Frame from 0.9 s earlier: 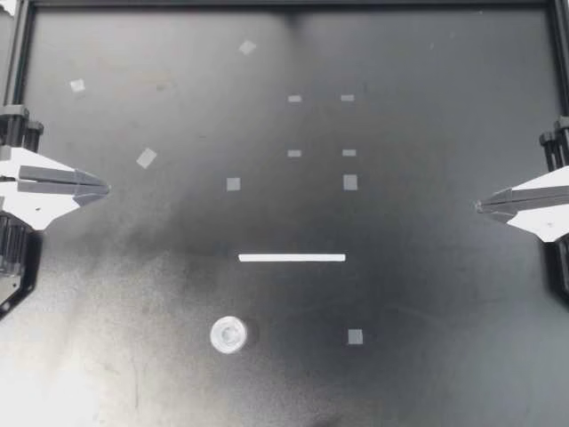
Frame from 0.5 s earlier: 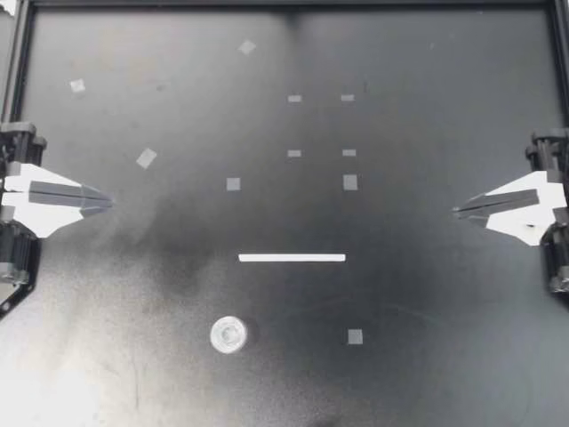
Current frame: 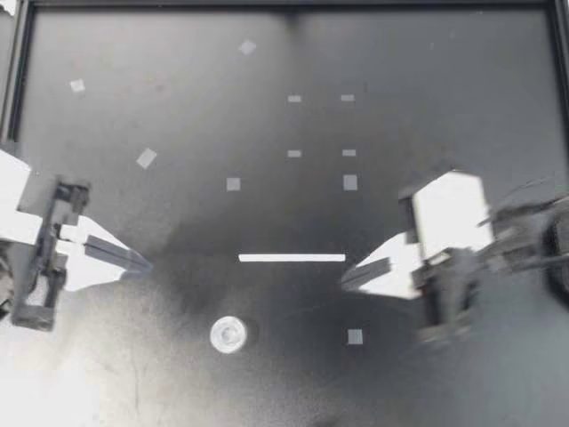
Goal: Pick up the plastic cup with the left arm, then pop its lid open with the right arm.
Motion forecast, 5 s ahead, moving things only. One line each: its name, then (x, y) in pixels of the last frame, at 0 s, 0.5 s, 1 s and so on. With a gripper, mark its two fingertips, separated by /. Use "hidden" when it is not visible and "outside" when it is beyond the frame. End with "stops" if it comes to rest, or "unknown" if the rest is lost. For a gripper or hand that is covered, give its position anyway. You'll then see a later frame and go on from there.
clear plastic cup: (229, 334) (229, 334) (229, 334) (229, 334) (226, 333) (226, 335) (227, 338) (232, 304) (245, 271) (261, 254) (261, 257)
clear round plastic lid: (229, 334) (229, 334) (229, 334) (229, 334) (232, 333) (235, 335) (235, 338) (237, 304) (248, 270) (262, 252) (280, 245)
robot's left gripper: (136, 263)/(135, 267) (166, 289)/(154, 331) (192, 305)/(184, 344) (202, 309)/(195, 349) (212, 311)/(205, 353) (216, 313)/(209, 356) (226, 322)/(222, 359) (229, 324)/(226, 343) (239, 240)/(238, 261) (258, 246)/(257, 268) (259, 259)/(258, 280)
robot's right gripper: (359, 273)/(359, 273) (277, 331)/(277, 331) (248, 345)/(248, 345) (242, 334)/(242, 334) (243, 331)/(243, 331) (253, 329)/(253, 329) (252, 329)/(252, 329) (266, 322)/(266, 321) (291, 272)/(290, 257) (295, 258)/(287, 247) (378, 207)/(328, 183)

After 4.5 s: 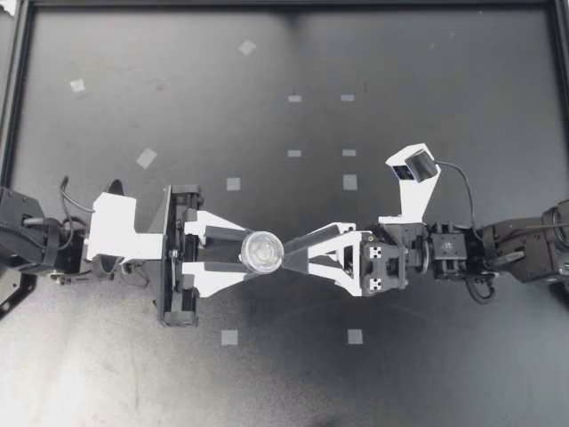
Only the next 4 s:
clear plastic cup: (261, 254) (261, 257) (260, 261) (259, 264) stops
clear round plastic lid: (262, 252) (280, 245) (298, 238) (316, 231) stops
robot's left gripper: (258, 246)/(257, 268) (259, 259)/(258, 280) stops
robot's right gripper: (295, 258)/(287, 247) (378, 207)/(328, 183) (332, 292)/(316, 219) (346, 286)/(332, 212) stops

